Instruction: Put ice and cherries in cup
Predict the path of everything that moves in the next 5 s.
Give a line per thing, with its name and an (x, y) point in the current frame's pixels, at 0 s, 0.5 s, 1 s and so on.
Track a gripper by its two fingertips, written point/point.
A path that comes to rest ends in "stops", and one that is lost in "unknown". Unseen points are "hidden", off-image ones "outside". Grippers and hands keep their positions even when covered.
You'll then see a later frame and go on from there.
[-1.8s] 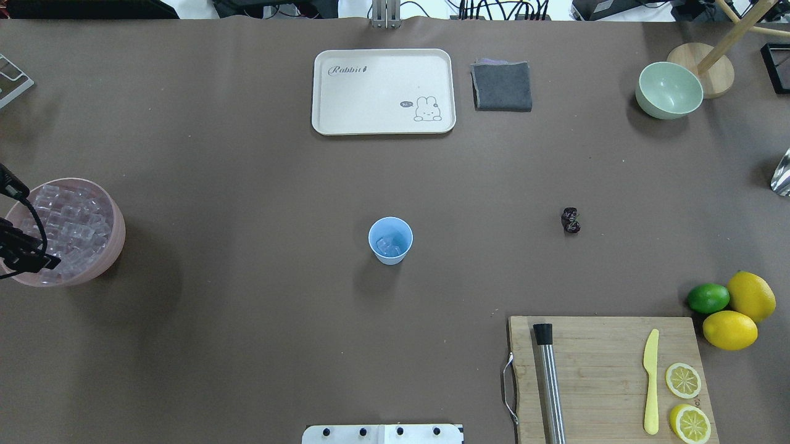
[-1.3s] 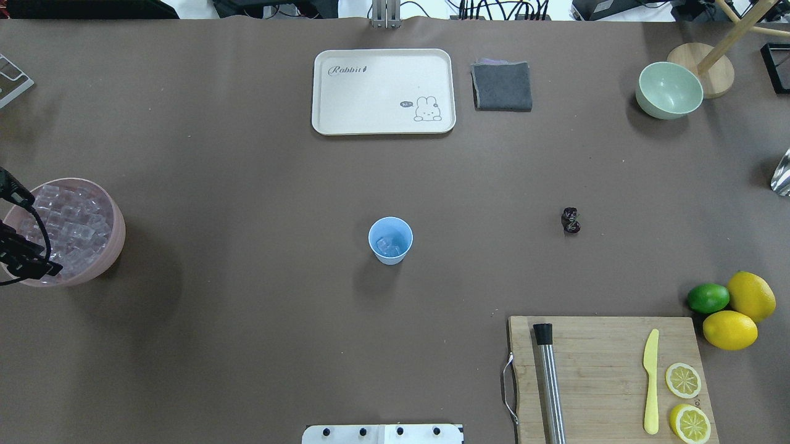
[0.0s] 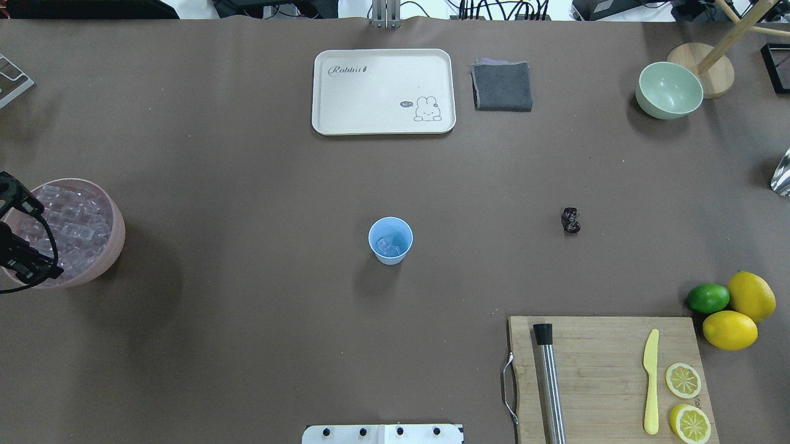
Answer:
clear ice cube: (59, 265) (61, 265) (56, 252) (64, 207) (162, 137) (252, 158) (341, 199) (400, 229) (396, 234) (393, 239) (391, 242)
robot's left gripper: (53, 267)/(59, 274) (54, 265)/(61, 272) (51, 253)/(58, 260) (45, 196)/(53, 203) (145, 124)/(154, 128) (317, 171)/(328, 173) (386, 217)/(397, 220) (388, 229)/(399, 232) (364, 219)/(404, 231) (305, 174)/(353, 190) (200, 110)/(256, 124)
robot's right gripper: outside outside outside outside outside outside outside outside outside outside (725, 153)/(770, 148)

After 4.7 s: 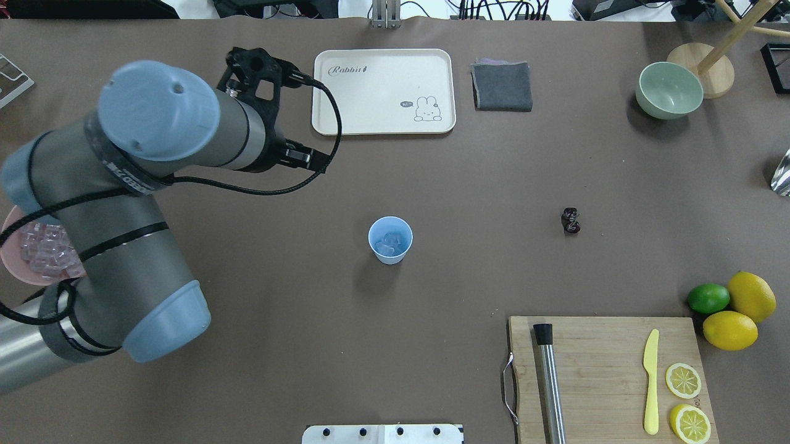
dark cherries: (570, 221) (570, 221) (570, 221) (570, 221) (570, 221) (570, 221) (570, 221) (569, 215) (510, 191) (449, 189) (419, 202)
robot's left gripper: (260, 143)/(312, 159) (157, 96)/(215, 108) (90, 110)/(150, 117) (58, 113)/(118, 115) (53, 111)/(114, 112) (52, 111)/(113, 112) (52, 111)/(113, 112) (53, 110)/(114, 111) (42, 105)/(103, 107) outside outside
robot's right gripper: outside (663, 156)/(708, 149) (586, 175)/(627, 162) (549, 205)/(589, 193) (558, 207)/(597, 199) (562, 210)/(592, 206) (563, 215)/(579, 213) (565, 210)/(566, 210) (512, 179)/(513, 179) (442, 180)/(443, 180) (415, 194)/(416, 194)

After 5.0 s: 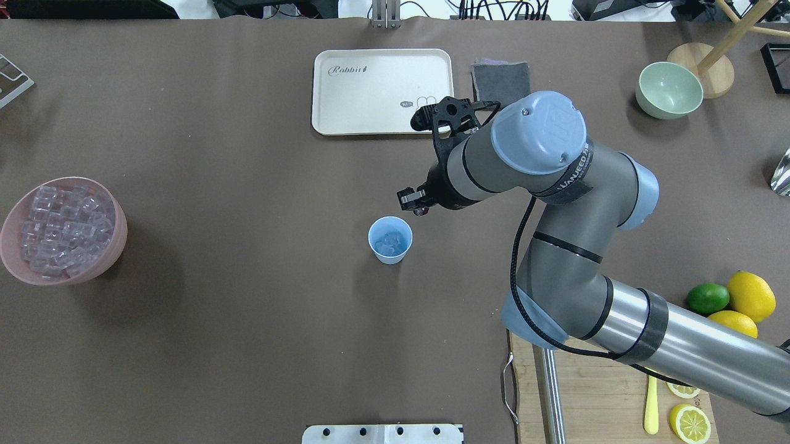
dark cherries: (418, 202) (393, 226) (387, 235) (385, 241) stops
robot's right gripper: (415, 195)/(416, 194) (388, 216)/(390, 216) (383, 225)/(384, 225) (382, 231)/(386, 230) (403, 222)/(445, 209) (529, 168)/(578, 156) (702, 134)/(751, 122) outside outside stops

